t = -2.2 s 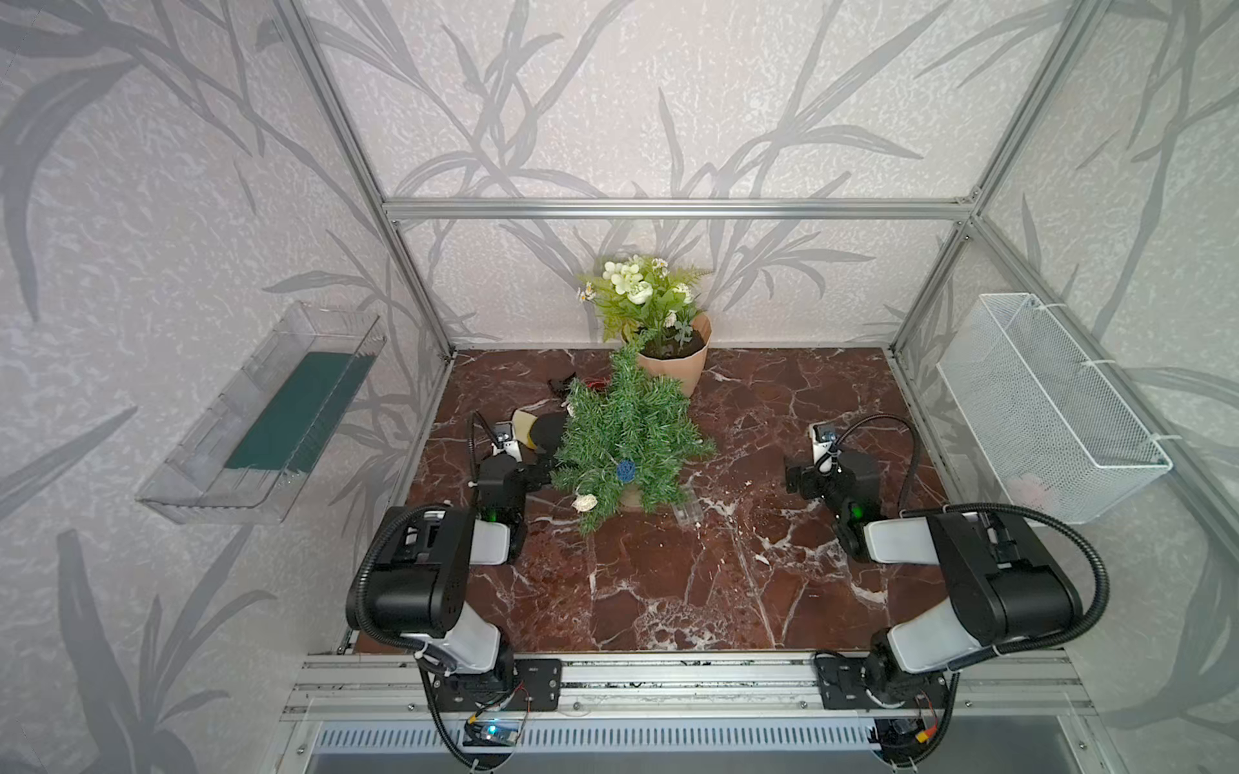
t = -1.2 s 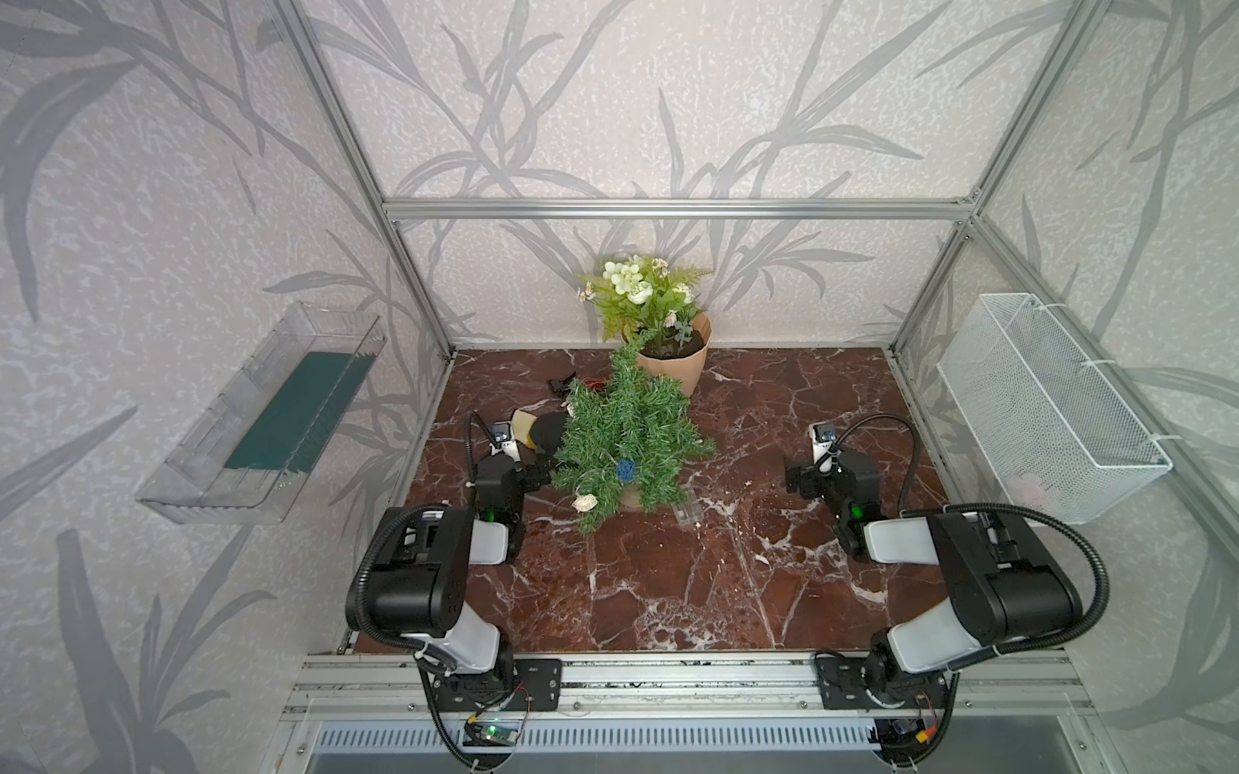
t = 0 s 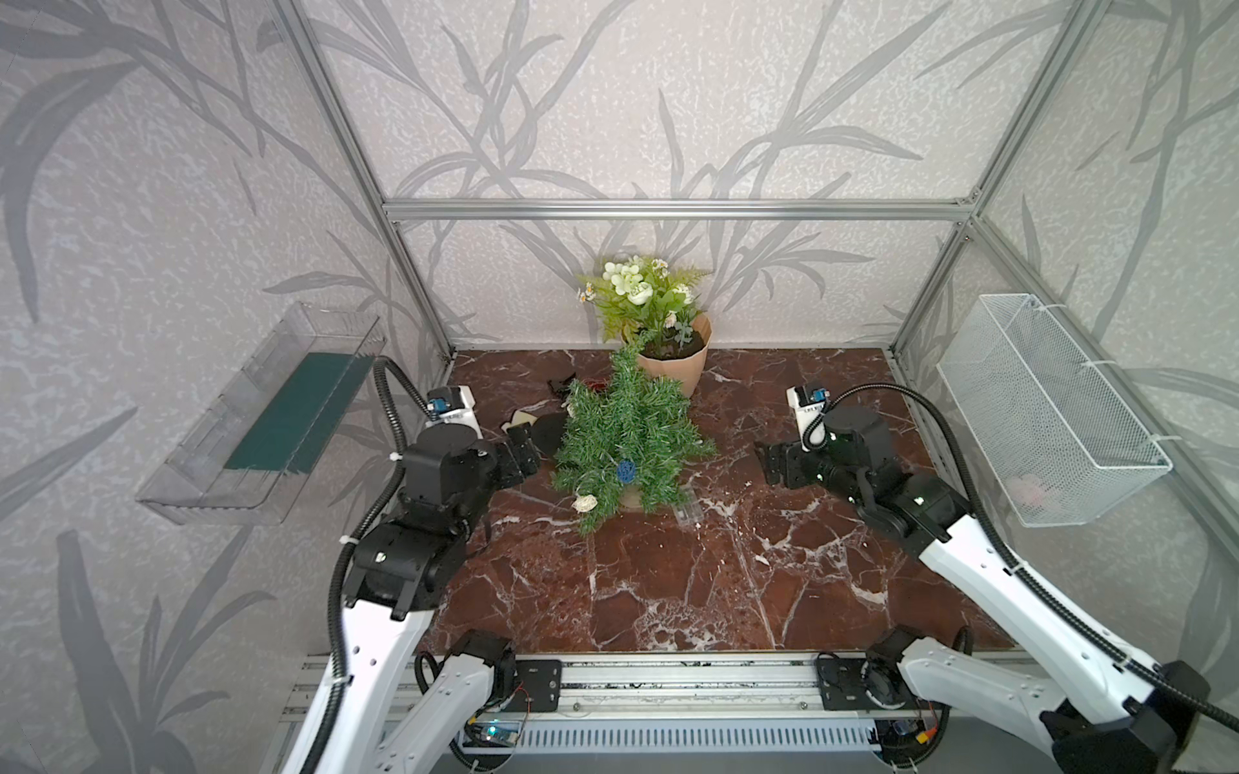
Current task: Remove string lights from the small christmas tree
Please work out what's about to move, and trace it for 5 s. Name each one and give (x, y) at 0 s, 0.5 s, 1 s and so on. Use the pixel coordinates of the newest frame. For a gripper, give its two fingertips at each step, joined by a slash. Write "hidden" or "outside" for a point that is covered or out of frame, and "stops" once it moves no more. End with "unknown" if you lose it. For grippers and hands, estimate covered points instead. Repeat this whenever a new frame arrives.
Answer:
string lights with blue and white balls: (616, 464) (616, 464) (616, 464) (616, 464) (616, 464) (616, 464) (616, 464) (616, 464) (616, 464) (595, 464) (580, 459)
left gripper: (534, 435)/(542, 461) (589, 464)/(592, 488) (619, 455)/(619, 480) (607, 457)/(607, 482) (593, 459)/(594, 485) (577, 457)/(580, 482) (592, 452)/(593, 477) (630, 455)/(626, 479) (631, 459)/(627, 472) (596, 451)/(593, 465) (567, 429)/(567, 441)
right gripper: (755, 447)/(763, 474) (693, 486)/(709, 513) (674, 501)/(693, 524) (672, 506)/(692, 529) (665, 517)/(684, 541) (632, 524)/(652, 548) (632, 512)/(651, 535) (688, 502)/(704, 530) (691, 507)/(709, 538) stops

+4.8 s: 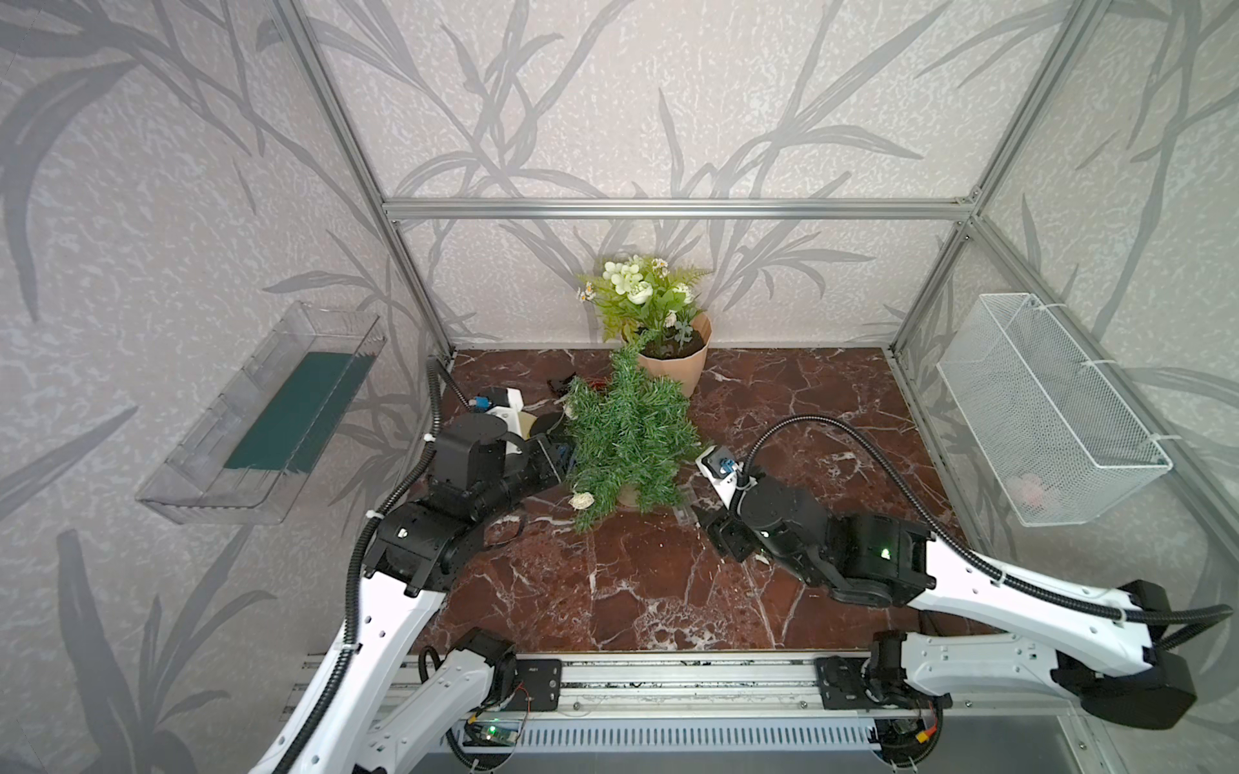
string lights with blue and white balls: (583, 464) (577, 448) (571, 427) (576, 399) (612, 378) (633, 368) (668, 373) (660, 371) (673, 379) (678, 390) (689, 402)
left gripper: (575, 447)/(573, 461) (560, 399)/(559, 411) (551, 346)/(550, 359) (567, 287)/(564, 300) (642, 248)/(638, 260) (667, 223)/(663, 236) (697, 224)/(693, 235) (698, 232)/(693, 244) (716, 248)/(710, 260) (727, 268)/(721, 278) (709, 280)/(706, 292)
right gripper: (691, 507)/(709, 538) (701, 490)/(718, 521) (716, 451)/(734, 478) (711, 411)/(730, 438) (673, 348)/(688, 371) (655, 303)/(665, 324) (662, 285)/(674, 310) (678, 302)/(691, 325) (692, 304)/(702, 326) (699, 304)/(707, 322) (720, 318)/(725, 328)

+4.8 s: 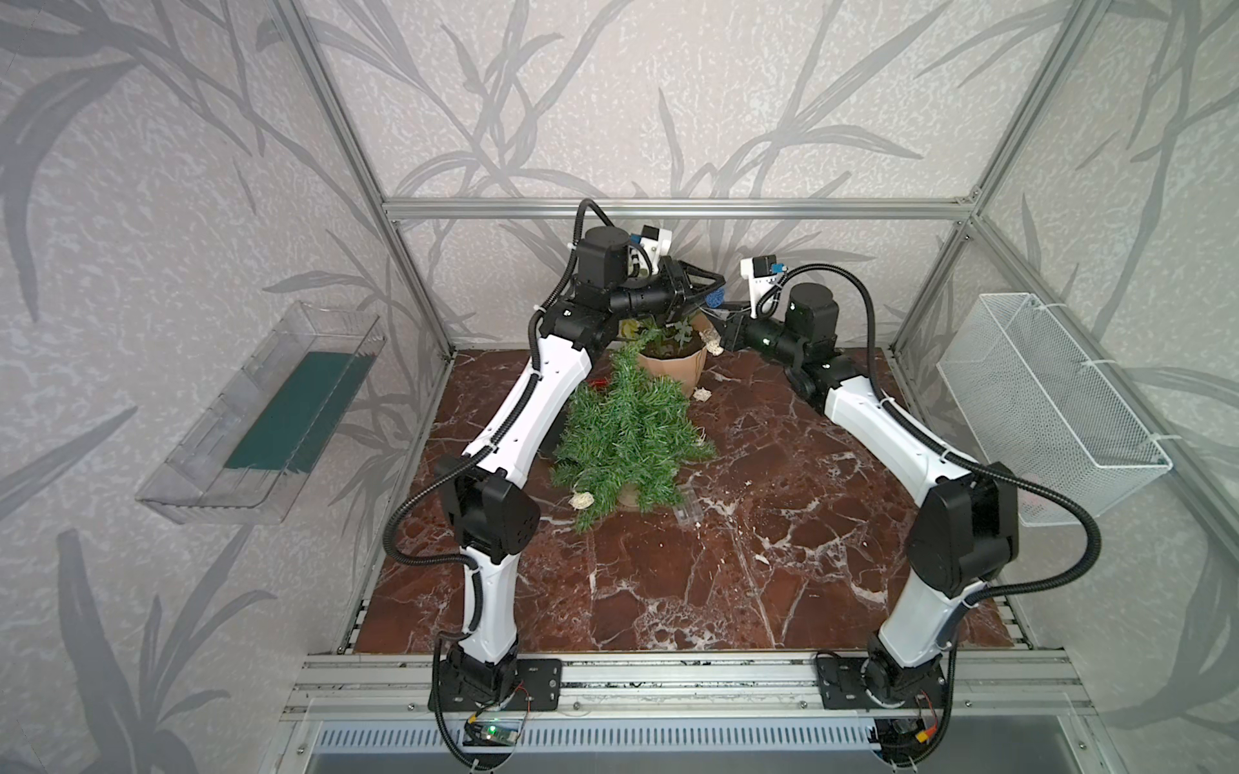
string lights with blue and white balls: (678, 395) (712, 417) (739, 436) (756, 422) (758, 413) (756, 428) (761, 433) (772, 432) (778, 448) (703, 461) (565, 497)
left gripper: (724, 279)/(718, 288) (679, 284)/(680, 300) (633, 321)/(638, 343) (615, 386)/(616, 410) (615, 437)/(608, 463) (667, 476)/(650, 506) (731, 497)/(707, 524) (773, 495)/(748, 513) (752, 477)/(737, 498) (651, 448)/(647, 470) (544, 432)/(544, 459)
right gripper: (701, 310)/(707, 319) (758, 335)/(762, 345) (814, 356)/(817, 366) (822, 327)/(825, 336) (801, 310)/(803, 321) (770, 314)/(772, 326) (761, 318)/(763, 330) (770, 328)/(772, 340) (796, 350)/(800, 364) (776, 379)/(761, 402) (741, 406)/(718, 433)

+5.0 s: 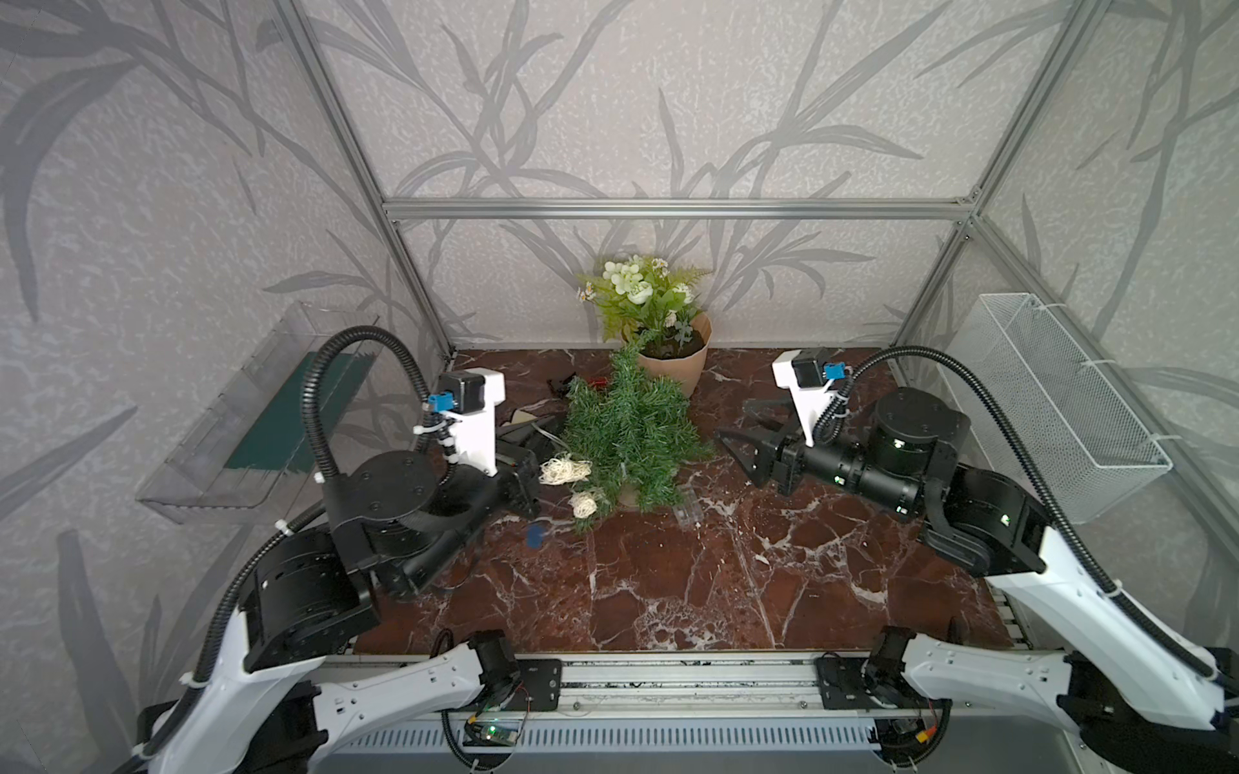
string lights with blue and white balls: (565, 497) (557, 516) (550, 534) (566, 543) (515, 539) (482, 523) (480, 501) (481, 499) (484, 499) (496, 501) (437, 484)
left gripper: (544, 432)/(544, 459) (548, 448)/(548, 472) (552, 464)/(552, 486) (547, 473)/(543, 492) (453, 460)/(452, 479) (382, 441)/(383, 460) (406, 418)/(405, 435) (417, 411)/(415, 427) (423, 408)/(421, 423) (418, 414)/(420, 427) (329, 397)/(337, 408)
right gripper: (741, 406)/(718, 433) (711, 431)/(702, 454) (681, 455)/(685, 474) (675, 459)/(681, 478) (676, 463)/(683, 481) (676, 466)/(684, 484) (673, 472)/(681, 488) (671, 476)/(678, 492) (645, 526)/(659, 541) (626, 578)/(645, 592) (625, 604)/(647, 617)

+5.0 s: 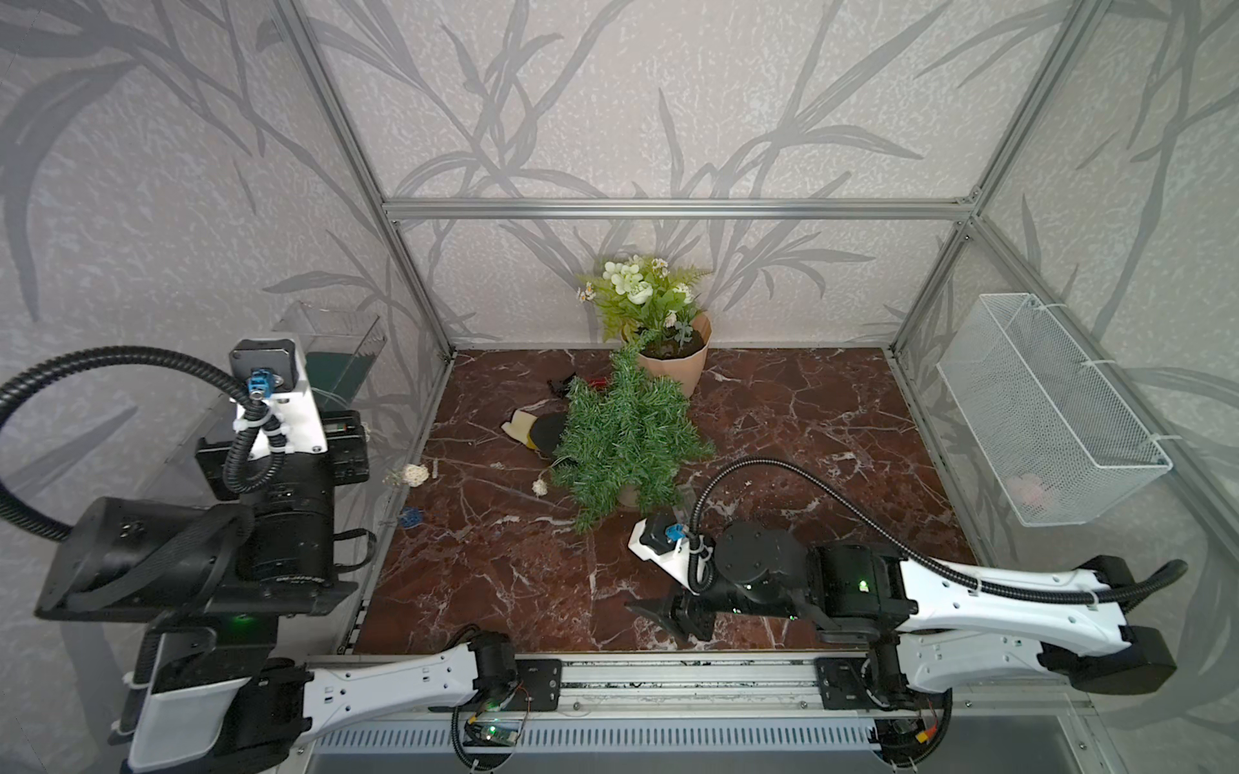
string lights with blue and white balls: (437, 484) (436, 488) (519, 428) (513, 422) (496, 407) (502, 389) (503, 423) (494, 459) (498, 471) stops
left gripper: (329, 397)/(337, 408) (378, 325)/(381, 341) (416, 273)/(426, 283) (450, 300)/(458, 310) (457, 313)/(465, 319) (468, 305)/(476, 308) (470, 371)/(483, 364) (492, 404)/(494, 417) (533, 433)/(529, 459) (557, 455)/(553, 478) (563, 461)/(559, 479)
right gripper: (625, 604)/(647, 617) (633, 608)/(654, 621) (635, 596)/(656, 611) (645, 586)/(664, 600) (639, 532)/(657, 548) (640, 449)/(656, 466) (635, 431)/(650, 448) (634, 448)/(649, 463) (635, 455)/(650, 471) stops

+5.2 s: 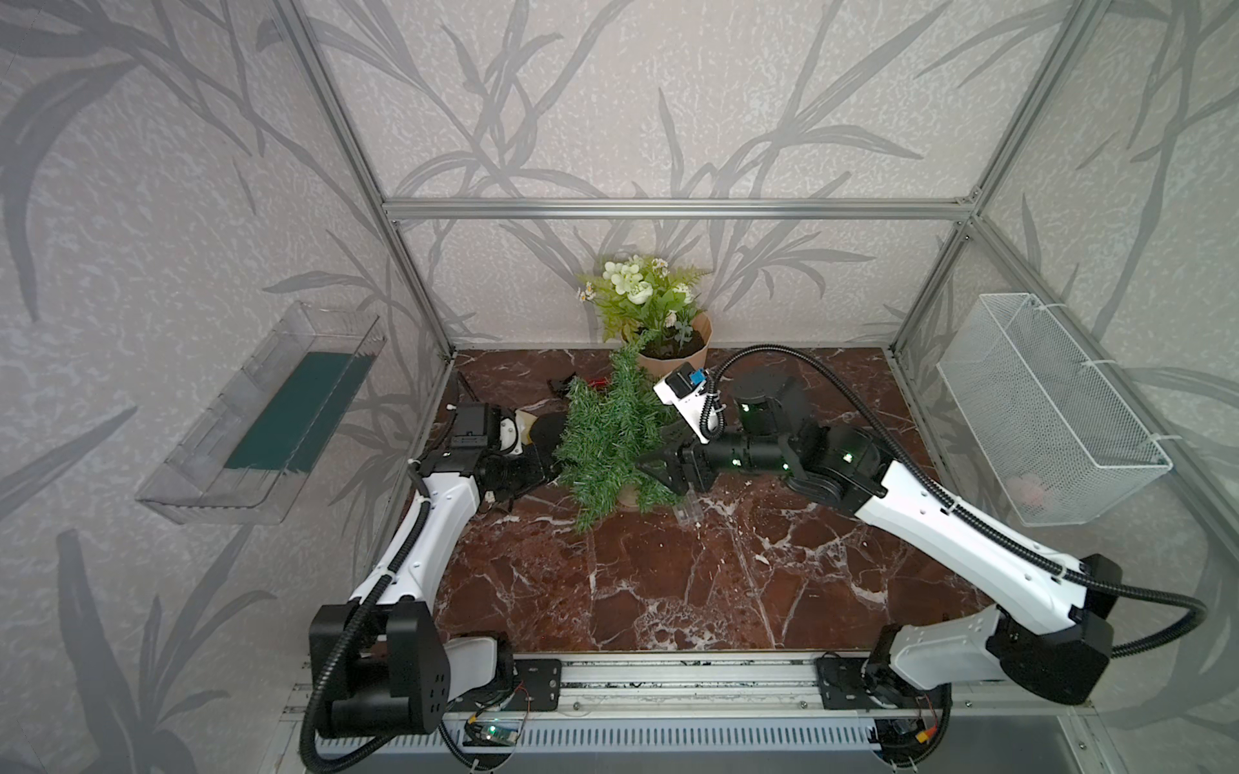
string lights with blue and white balls: (501, 474) (501, 474) (501, 474) (501, 474) (501, 474) (495, 473) (484, 470) (480, 470) stops
left gripper: (563, 462)/(560, 478) (558, 460)/(555, 472) (551, 451)/(549, 467) (559, 452)/(556, 470) (565, 457)/(562, 471) (551, 438)/(549, 448) (547, 422)/(544, 433) (577, 461)/(573, 472) (577, 462)/(573, 474) (548, 474)/(552, 491) (558, 486)/(561, 507)
right gripper: (637, 464)/(652, 480) (637, 464)/(652, 480) (638, 466)/(653, 481) (640, 470)/(655, 485) (641, 472)/(656, 488) (645, 472)/(660, 488) (654, 473)/(669, 488) (662, 474)/(678, 490) (660, 478)/(676, 493) stops

